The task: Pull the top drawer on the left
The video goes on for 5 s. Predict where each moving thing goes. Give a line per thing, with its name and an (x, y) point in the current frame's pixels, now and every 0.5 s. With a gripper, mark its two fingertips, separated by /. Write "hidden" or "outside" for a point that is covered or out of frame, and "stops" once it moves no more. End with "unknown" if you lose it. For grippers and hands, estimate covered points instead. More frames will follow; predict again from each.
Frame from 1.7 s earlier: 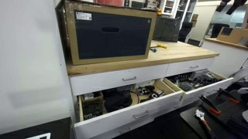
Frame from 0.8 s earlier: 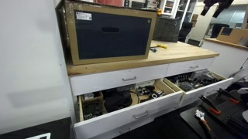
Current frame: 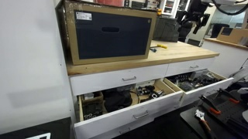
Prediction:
gripper: (193, 34)/(179, 32) (192, 48)/(176, 47) (190, 59)/(173, 58) (181, 66)/(166, 65) (179, 66)/(164, 65) (178, 73)/(163, 71) (170, 81)/(156, 80) (163, 80)/(150, 79) (155, 80)/(143, 78) (150, 81)/(141, 78) (144, 81)/(142, 80)

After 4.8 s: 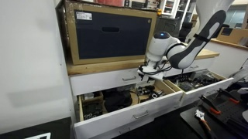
gripper: (147, 82)/(142, 80) (141, 80)/(140, 80) (139, 77)/(139, 77) (136, 79)/(136, 79) (131, 78)/(130, 78) (133, 82)/(126, 78) (141, 85)/(130, 79) (143, 85)/(133, 78) (142, 83)/(133, 77) (141, 85)/(131, 78) (140, 85)/(130, 78)

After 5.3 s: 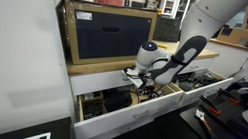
white drawer with metal handle: (124, 79) (124, 79) (124, 79) (124, 81) (126, 86) (127, 88) stops
gripper: (139, 85)/(131, 77) (139, 87)/(132, 79) (139, 88)/(132, 80) (140, 91)/(133, 81) (146, 98)/(138, 87) (154, 103)/(144, 93) (147, 90)/(136, 81) (143, 86)/(130, 78) (156, 79)/(140, 75) (168, 66)/(152, 67) (172, 60)/(158, 63)

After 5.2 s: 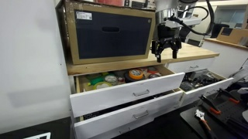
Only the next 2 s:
gripper: (173, 59)/(159, 62) (173, 52)/(160, 55) (179, 44)/(167, 47) (184, 35)/(174, 38) (189, 32)/(179, 34)

